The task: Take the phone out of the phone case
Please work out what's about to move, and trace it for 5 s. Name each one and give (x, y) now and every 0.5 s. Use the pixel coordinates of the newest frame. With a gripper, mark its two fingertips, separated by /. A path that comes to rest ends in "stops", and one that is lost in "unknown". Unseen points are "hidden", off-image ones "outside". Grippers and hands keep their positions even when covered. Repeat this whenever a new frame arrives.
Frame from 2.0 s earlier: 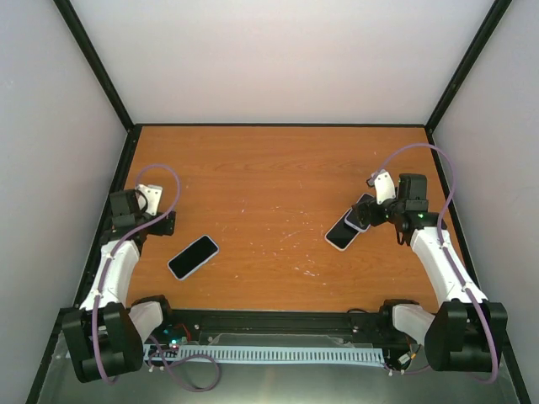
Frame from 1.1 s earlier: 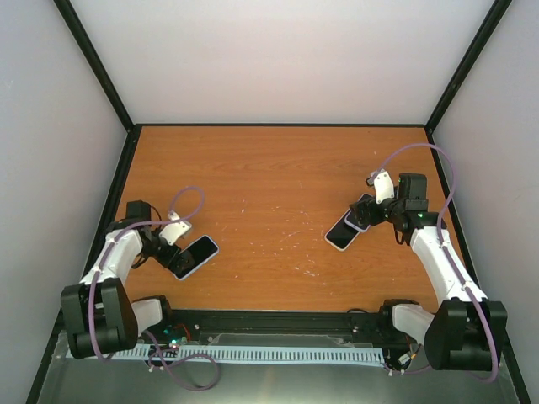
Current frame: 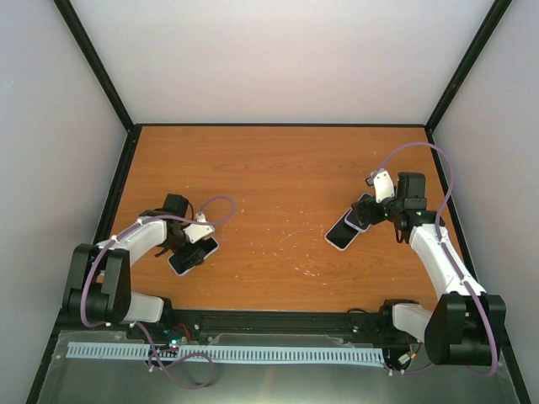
black phone: (194, 255) (220, 233) (236, 206) (238, 193) (241, 188) (247, 186) (250, 187) (256, 185) stops
light blue phone case: (194, 255) (220, 233) (236, 206) (238, 193) (241, 188) (247, 186) (250, 187) (256, 185) stops
robot's left gripper: (188, 245)/(202, 262) (213, 225)/(228, 239) (230, 199)/(247, 210) (231, 189)/(248, 200) (233, 180)/(251, 191) (243, 181)/(260, 192) (244, 182)/(261, 193) (240, 180)/(259, 194) (236, 190)/(247, 208) (247, 202)/(249, 210) (249, 201)/(249, 203)
robot's right gripper: (353, 206)/(381, 194) (347, 194)/(374, 185) (308, 184)/(331, 180) (267, 171)/(285, 173) (252, 176)/(266, 181) (253, 174)/(260, 177) (254, 174)/(256, 175) (260, 174)/(262, 174) (263, 171)/(263, 171) (261, 175)/(261, 174) (260, 175)/(260, 172)

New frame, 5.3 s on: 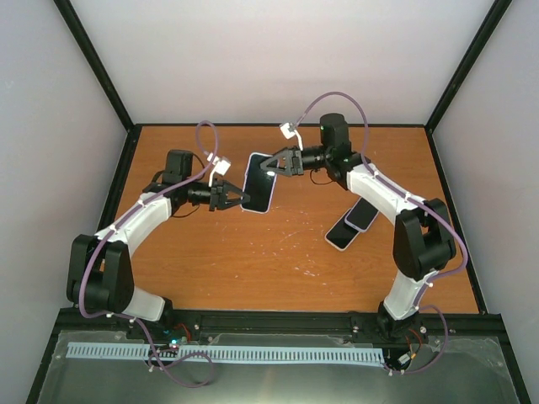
black phone: (259, 183) (260, 179) (262, 179) (264, 181) (264, 179) (265, 178) (266, 174) (265, 172) stops
light blue phone case: (259, 183) (260, 179) (262, 179) (264, 181) (264, 179) (265, 178) (266, 174) (265, 172) stops
robot's left gripper: (250, 197)/(250, 198) (250, 193)/(250, 195) (247, 200)/(247, 203) (246, 201)/(247, 205) (242, 198)/(243, 202) (233, 196)/(235, 198) (223, 184)/(230, 204) (232, 189)/(235, 206) (238, 188)/(240, 202) (238, 187)/(241, 198) (238, 182)/(241, 189)
robot's right gripper: (261, 167)/(262, 165) (262, 157)/(262, 157) (266, 156)/(266, 156) (267, 159)/(267, 159) (268, 159)/(268, 159) (270, 157)/(270, 157) (272, 153)/(271, 153) (270, 150)/(270, 150) stops

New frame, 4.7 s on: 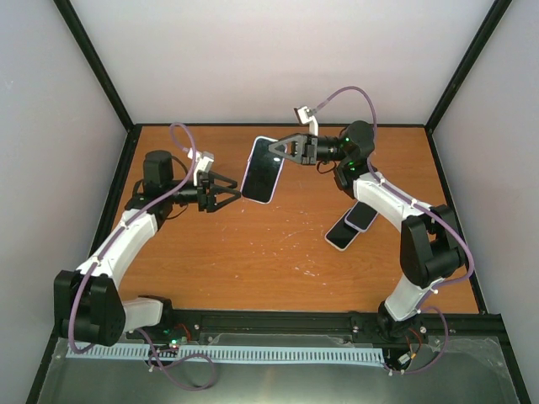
black phone: (264, 169) (260, 173) (256, 178) (251, 176) (244, 172) (241, 170) (239, 171) (239, 172) (238, 173) (238, 172) (240, 157)
light blue phone case: (264, 169) (260, 173) (256, 178) (251, 176) (244, 172) (241, 172) (239, 173) (239, 175) (238, 176) (237, 178) (232, 177)
robot's left gripper: (237, 184)/(241, 194) (240, 181)/(243, 188) (246, 183)/(246, 188) (244, 184)/(244, 186) (235, 180)/(234, 180) (233, 180)/(233, 179) (231, 181)/(231, 179) (231, 182)/(231, 181) (231, 183)/(231, 181) (231, 184)/(231, 182) (227, 184)/(227, 183)
robot's right gripper: (268, 149)/(268, 149) (267, 150)/(267, 149) (257, 160)/(257, 159) (254, 157)/(253, 156) (266, 146)/(269, 143) (265, 161)/(275, 144) (242, 197)/(247, 178) (235, 197)/(238, 181) (237, 195)/(238, 183) (236, 181)/(236, 179) (239, 168)/(240, 167)

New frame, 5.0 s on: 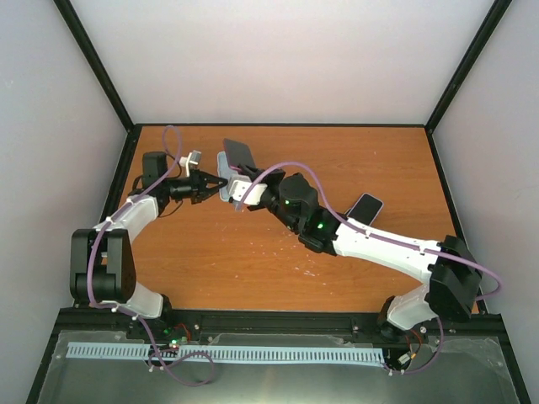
black phone: (240, 157) (272, 165) (291, 166) (300, 161) (300, 163) (295, 161) (279, 160) (256, 161) (245, 163) (240, 160) (237, 156)
light blue phone case: (232, 177) (233, 176) (244, 179) (261, 183) (263, 195) stops
robot's left gripper: (226, 184)/(226, 183) (224, 182)/(225, 181) (245, 184)/(246, 183) (255, 190)/(257, 189) (255, 202)/(261, 197) (240, 203)/(257, 192) (227, 167)/(236, 159) (234, 169)/(236, 162) (239, 170)/(239, 166) (236, 168)/(236, 166) (233, 161)/(233, 160)
robot's right gripper: (240, 166)/(241, 165) (272, 177)/(273, 176) (293, 170)/(294, 169) (299, 169)/(300, 168) (298, 171)/(299, 169) (294, 172)/(295, 171) (276, 168)/(277, 166) (255, 177)/(255, 176) (244, 181)/(244, 180) (248, 195)/(248, 185) (257, 194)/(267, 161)

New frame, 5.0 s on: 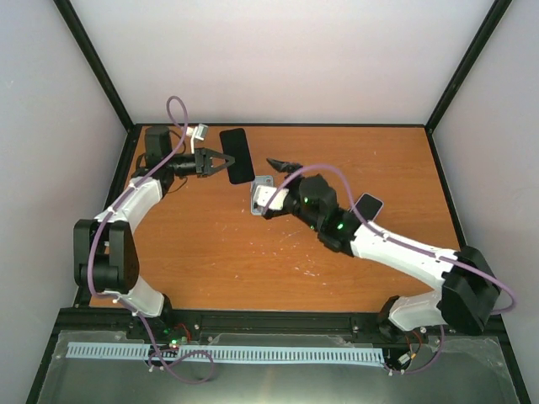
black phone: (237, 156) (245, 158) (259, 158) (265, 158) (267, 161) (277, 177) (284, 187) (283, 190) (283, 193) stops
robot's left gripper: (233, 161)/(233, 160) (238, 162)/(238, 162) (258, 164)/(258, 165) (264, 163)/(264, 164) (264, 161)/(264, 162) (228, 153)/(238, 156) (212, 161)/(230, 163) (212, 163)/(230, 164) (213, 164)/(230, 165) (210, 169)/(228, 170) (205, 173)/(225, 176)
robot's right gripper: (257, 193)/(269, 159) (270, 185)/(287, 162) (277, 172)/(283, 168) (275, 163)/(277, 162) (274, 164)/(274, 164) (285, 181)/(286, 182) (290, 191)/(291, 191) (288, 192)/(288, 192) (285, 193)/(290, 197) (274, 196)/(297, 200) (285, 180)/(313, 177)

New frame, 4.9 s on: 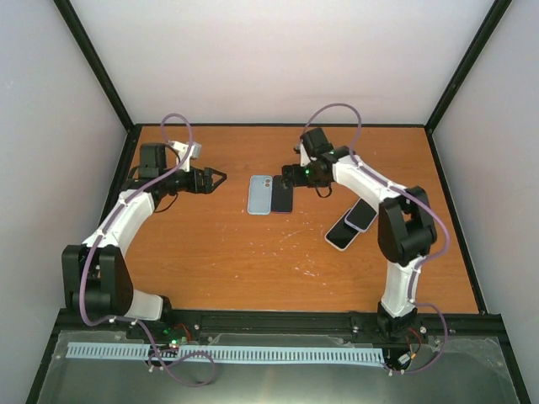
phone in lavender case: (364, 212) (364, 212) (364, 212) (364, 212) (364, 212) (365, 203) (343, 172) (297, 155) (268, 158) (257, 164) (257, 165)
robot's left gripper: (205, 174)/(225, 176) (205, 172)/(225, 175) (209, 170)/(228, 171) (209, 168)/(228, 169) (210, 171)/(229, 170) (210, 170)/(229, 169) (210, 162)/(228, 164) (220, 149)/(231, 150) (240, 156)/(248, 157) (244, 158)/(247, 159) (246, 165)/(247, 165)
robot's right gripper: (281, 183)/(308, 182) (329, 189)/(360, 189) (354, 203)/(384, 212) (351, 207)/(379, 218) (350, 210)/(375, 220) (353, 204)/(376, 213) (342, 169)/(366, 174) (287, 161)/(311, 150) (256, 178)/(278, 160) (250, 178)/(271, 160) (251, 183)/(276, 158)

